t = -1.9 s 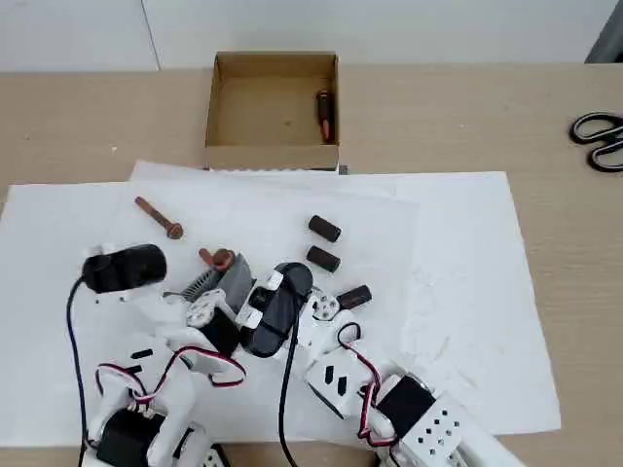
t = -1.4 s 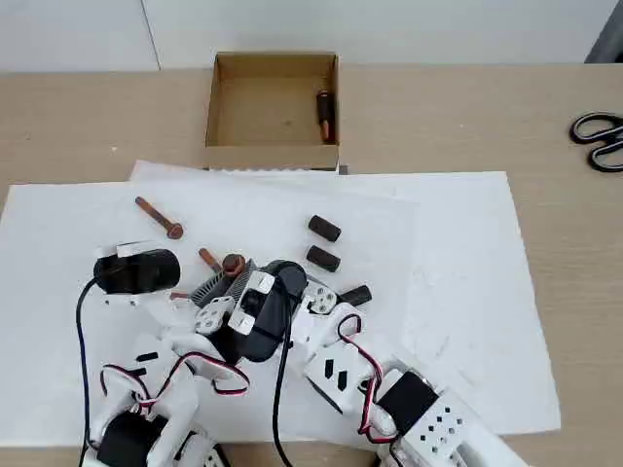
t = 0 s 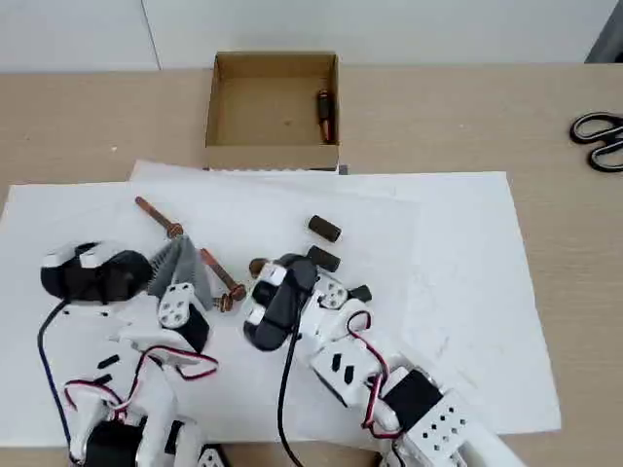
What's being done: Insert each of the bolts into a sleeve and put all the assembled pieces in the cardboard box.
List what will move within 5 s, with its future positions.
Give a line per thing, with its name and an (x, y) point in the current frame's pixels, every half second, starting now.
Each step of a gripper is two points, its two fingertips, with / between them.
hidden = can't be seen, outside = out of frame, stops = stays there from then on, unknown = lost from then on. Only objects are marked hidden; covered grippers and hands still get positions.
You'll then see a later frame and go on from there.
rusty bolt: (262, 273) (285, 210) (309, 146) (301, 114) hidden hidden (310, 116) hidden hidden (310, 116) (310, 116)
black sleeve: hidden hidden (314, 135) (301, 112) hidden hidden (310, 110) hidden hidden (310, 110) (310, 110)
left gripper: (178, 237)/(186, 235) (179, 247)/(187, 246) (179, 257)/(188, 257) (179, 259)/(188, 259) (179, 259)/(188, 259) (179, 259)/(188, 259) (179, 259)/(188, 259) (166, 257)/(175, 257) stops
right gripper: (257, 286)/(272, 272) (280, 221)/(296, 210) (302, 155)/(321, 147) (295, 122)/(313, 111) (293, 119)/(312, 103) (295, 123)/(317, 106) (294, 129)/(320, 115) (304, 170)/(331, 160) (319, 222)/(344, 208) (329, 262)/(352, 245) (322, 265)/(340, 241)

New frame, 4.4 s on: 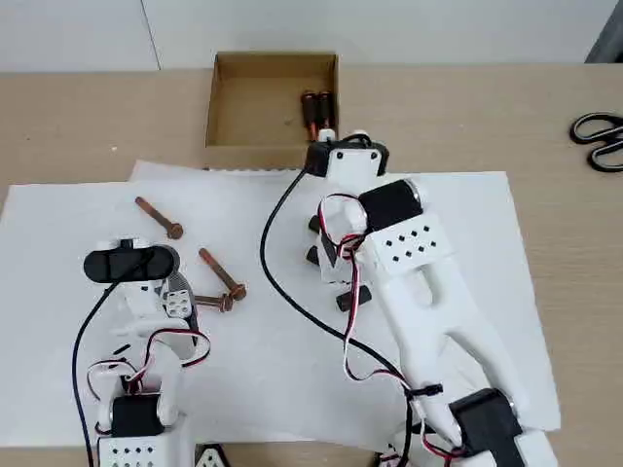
black sleeve: (323, 259) hidden (323, 259) (323, 259) hidden (323, 259) hidden hidden hidden (433, 286) (433, 289)
left gripper: (166, 257)/(175, 257) (166, 257)/(175, 257) (166, 257)/(175, 257) (166, 257)/(175, 257) (166, 257)/(175, 257) (166, 258)/(175, 258) (165, 262)/(174, 262) (164, 266)/(173, 266) (160, 272)/(170, 274) (155, 241)/(164, 246) (164, 258)/(170, 280)
right gripper: (332, 263)/(355, 247) (320, 263)/(340, 240) (324, 270)/(337, 243) (320, 269)/(331, 244) (318, 268)/(328, 248) (321, 260)/(330, 243) (327, 243)/(336, 227) (333, 226)/(342, 211) (390, 245)/(400, 230) (423, 284)/(432, 269) (428, 296)/(437, 280)

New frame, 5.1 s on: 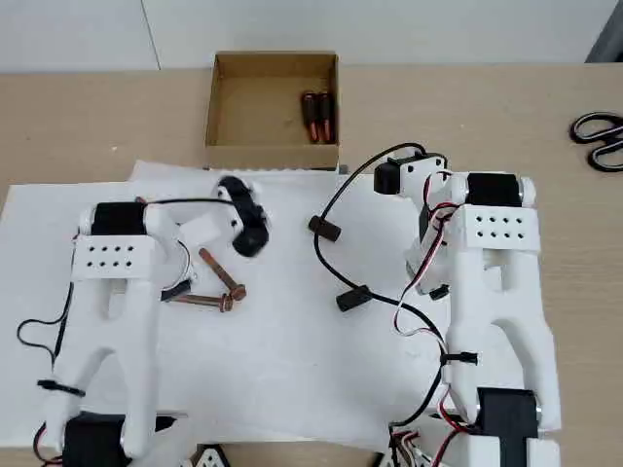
black sleeve: (433, 290) (433, 296) (432, 303) (433, 300) hidden hidden (346, 246) (332, 257) (309, 274) (286, 292) (276, 301)
rusty bolt: (202, 301) (202, 301) (202, 301) (204, 296) (210, 279) (219, 241) (214, 234) (211, 245) (215, 250) (218, 255) (223, 257)
left gripper: (166, 265)/(172, 291) (184, 272)/(187, 301) (201, 280)/(202, 310) (207, 285)/(207, 305) (212, 274)/(212, 288) (213, 240)/(224, 249) (205, 237)/(225, 236) (203, 249)/(225, 243) (208, 254)/(230, 245) (213, 259)/(235, 248) (218, 261)/(240, 250)
right gripper: (428, 297)/(437, 281) (428, 303)/(437, 288) (427, 309)/(436, 294) (429, 307)/(437, 291) (420, 305)/(433, 291) (410, 283)/(428, 273) (365, 260)/(384, 251) (324, 264)/(342, 254) (302, 282)/(318, 270) (280, 299)/(295, 286) (270, 308)/(285, 295)

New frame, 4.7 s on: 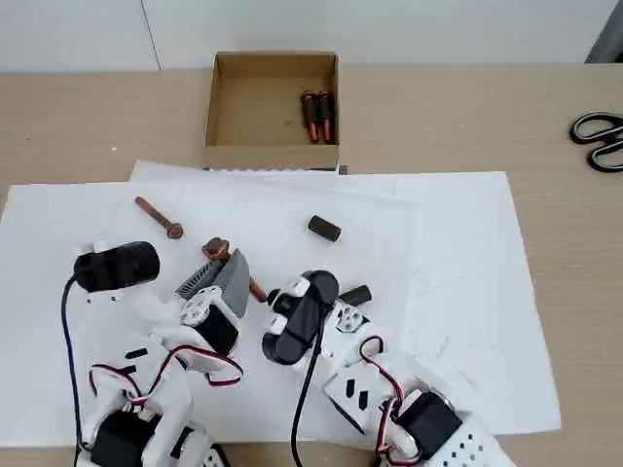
black sleeve: (276, 299) (276, 302) (275, 305) (276, 305) (276, 305) (272, 311) hidden hidden hidden hidden hidden
rusty bolt: (220, 257) (225, 258) (230, 258) (233, 259) (234, 261) (245, 277) (261, 298) (263, 297) hidden (310, 277) (333, 253)
left gripper: (215, 261)/(237, 249) (220, 261)/(242, 250) (225, 262)/(247, 251) (228, 263)/(250, 252) (230, 266)/(251, 256) (239, 280)/(261, 272) (250, 297)/(275, 291) (251, 293)/(278, 290) (245, 275)/(288, 279) (205, 257)/(222, 257) (182, 255)/(191, 255)
right gripper: (271, 306)/(285, 293) (270, 309)/(284, 296) (268, 312)/(283, 299) (270, 312)/(284, 298) (270, 312)/(284, 298) (266, 316)/(280, 303) (266, 315)/(280, 301) (266, 312)/(281, 299) (269, 311)/(284, 298) (298, 293)/(313, 280) (327, 264)/(344, 254)

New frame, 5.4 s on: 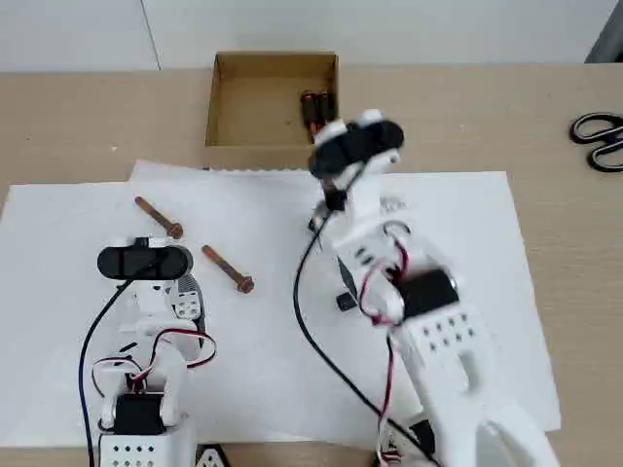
black sleeve: (336, 199) (293, 115) hidden hidden (295, 118) (295, 118) (295, 118) hidden (295, 118) stops
rusty bolt: (334, 197) (293, 115) hidden hidden (296, 121) stops
left gripper: (178, 257)/(187, 257) (178, 257)/(187, 257) (178, 257)/(187, 257) (178, 257)/(187, 257) (178, 257)/(187, 257) (169, 256)/(178, 256) (163, 256)/(171, 256) stops
right gripper: (327, 205)/(346, 197) (286, 123)/(304, 112) (286, 122)/(305, 112) (286, 125)/(308, 113) (291, 129)/(315, 116) (303, 150)/(327, 137) (315, 182)/(335, 165) (324, 220)/(338, 197) (320, 234)/(333, 211) (318, 237)/(329, 219) (320, 235)/(330, 219)

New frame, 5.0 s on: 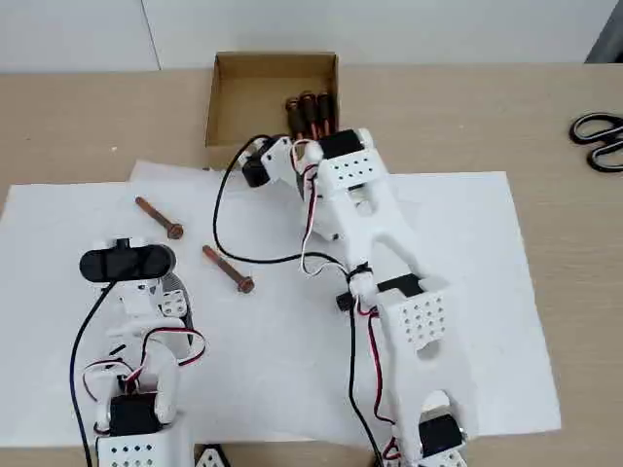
black sleeve: (325, 228) (324, 198) (381, 234) (432, 269) (460, 302) (474, 327) (485, 331) stops
left gripper: (163, 256)/(171, 256) (165, 256)/(174, 256) (163, 255)/(172, 255) (156, 245)/(166, 246) (145, 209)/(154, 214) (180, 230)/(184, 243) (195, 251)/(197, 272) (207, 262)/(207, 287) (218, 256)/(217, 283) (225, 263)/(223, 285) (232, 273)/(229, 288)
right gripper: (320, 235)/(330, 219) (319, 206)/(329, 190) (376, 241)/(386, 225) (427, 276)/(437, 261) (454, 308)/(466, 294) (467, 332)/(480, 319) (478, 336)/(492, 324) (482, 338)/(496, 326) stops

